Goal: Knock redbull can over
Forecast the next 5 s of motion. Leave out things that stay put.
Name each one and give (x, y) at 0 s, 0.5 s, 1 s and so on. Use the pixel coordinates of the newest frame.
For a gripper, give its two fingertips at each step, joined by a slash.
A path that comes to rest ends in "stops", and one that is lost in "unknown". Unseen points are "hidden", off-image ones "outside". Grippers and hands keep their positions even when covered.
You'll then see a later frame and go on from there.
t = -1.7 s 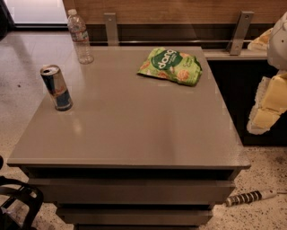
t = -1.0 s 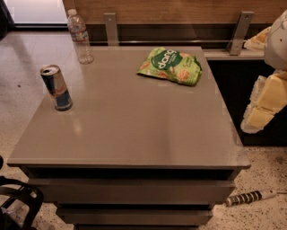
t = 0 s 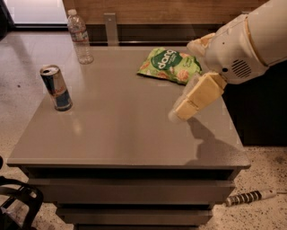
robot gripper: (173, 118)/(189, 46) (131, 104)/(160, 39) (112, 99)/(144, 38) (99, 102)/(131, 46) (84, 105)/(118, 55) (72, 105)/(108, 58) (61, 104)/(96, 58) (51, 105)/(85, 62) (44, 108)/(77, 67) (37, 105)/(66, 68) (36, 100)/(58, 72)

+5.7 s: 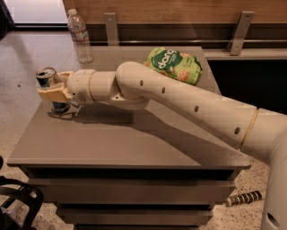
blue and silver Red Bull can: (53, 90) (52, 91) (54, 90) (62, 85) (71, 84) (78, 85) (82, 87) (80, 94) (78, 101) (76, 106) (75, 106)
robot gripper: (39, 92)/(48, 77) (38, 93)/(47, 78) (39, 91)/(49, 76) (49, 88)/(57, 74) (57, 88)/(65, 74) (64, 90)/(72, 76) (68, 93)/(75, 80) (66, 102)/(73, 87) (64, 110)/(72, 94) (63, 115)/(70, 99) (62, 115)/(70, 99)

